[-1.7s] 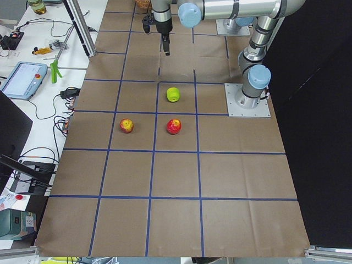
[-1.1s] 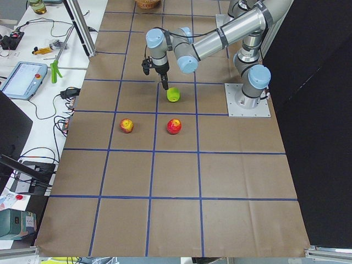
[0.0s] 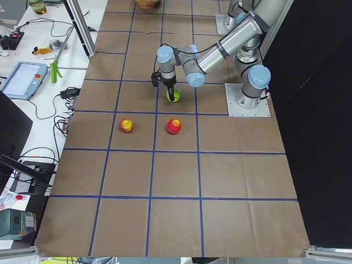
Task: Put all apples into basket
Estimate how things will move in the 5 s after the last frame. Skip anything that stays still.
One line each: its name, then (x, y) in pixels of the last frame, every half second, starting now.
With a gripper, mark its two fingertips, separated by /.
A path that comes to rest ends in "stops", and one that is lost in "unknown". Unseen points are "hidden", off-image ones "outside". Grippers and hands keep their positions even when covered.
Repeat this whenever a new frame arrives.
green apple: (173, 95) (168, 79) (162, 63) (158, 53) (156, 50) (157, 50) (157, 50) (156, 50) (156, 50) (155, 47) (153, 42)
robot's left gripper: (172, 101)/(171, 90) (170, 99)/(170, 91) (163, 78)/(163, 70) (151, 51)/(153, 43) (151, 50)/(153, 44) (153, 53)/(156, 46) (147, 44)/(149, 34) (147, 68)/(149, 56) (161, 114)/(164, 101) (171, 130)/(173, 116) (174, 130)/(176, 117)
robot's right gripper: outside outside outside outside outside outside outside (162, 19)/(164, 12) (157, 43)/(159, 35) (155, 52)/(155, 43) (154, 52)/(154, 45)

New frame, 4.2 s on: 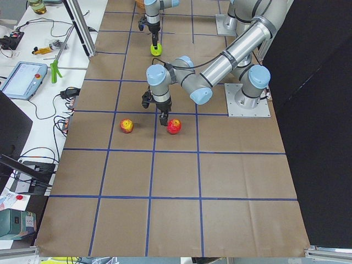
green apple: (156, 50) (154, 45) (152, 40) (149, 16) hidden hidden hidden hidden hidden hidden hidden
red apple: (174, 127) (174, 127) (174, 127) (173, 128) (172, 114) (168, 87) (160, 58) (156, 54) (154, 50) stops
robot's left gripper: (167, 126)/(170, 112) (172, 130)/(175, 117) (174, 131)/(176, 118) (169, 135)/(172, 123) (170, 127)/(173, 117) (167, 87)/(170, 78) (155, 61)/(159, 53) (148, 52)/(152, 46) (149, 53)/(154, 45) (145, 50)/(150, 41) (146, 84)/(151, 72)
robot's right gripper: (156, 50)/(157, 42) (155, 52)/(154, 44) (152, 48)/(152, 41) (145, 19)/(146, 13) outside outside outside outside outside (161, 5)/outside (157, 26)/(158, 19)

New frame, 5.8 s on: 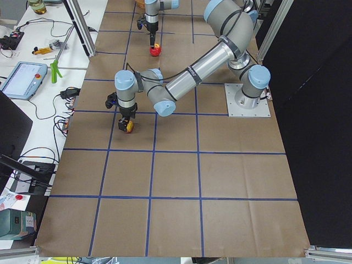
red-yellow apple: (127, 126) (127, 126) (127, 126) (127, 126) (126, 113) (135, 81) (149, 53) (154, 52) (159, 51) stops
robot's left gripper: (126, 131)/(133, 118) (125, 131)/(131, 118) (125, 132)/(131, 119) (126, 132)/(132, 120) (125, 124)/(129, 116) (134, 81)/(138, 74) (154, 54)/(156, 47) (159, 54)/(160, 48) (158, 54)/(160, 45) (153, 51)/(155, 41) (164, 48)/(164, 36)
robot's right gripper: (153, 49)/(154, 41) (154, 53)/(155, 46) (147, 37)/(148, 32) (146, 6)/(147, 0) outside outside outside outside (157, 2)/outside (157, 24)/(158, 17) (154, 40)/(157, 33)

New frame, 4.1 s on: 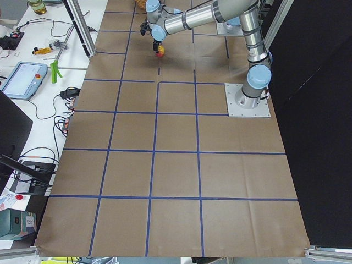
red-yellow apple: (159, 51) (159, 51) (159, 51) (159, 51) (156, 45) (152, 38) hidden hidden hidden hidden hidden
robot's left gripper: (157, 53)/(160, 44) (153, 51)/(155, 40) (168, 46)/(167, 35) (181, 42)/(180, 31) (178, 42)/(177, 31) (174, 41)/(173, 30) stops
robot's right gripper: (158, 6)/outside (156, 27)/(158, 20) (154, 43)/(157, 35) (157, 51)/(159, 44) (159, 55)/(161, 48) (152, 43)/(154, 38) (145, 10)/(147, 5) outside outside outside outside

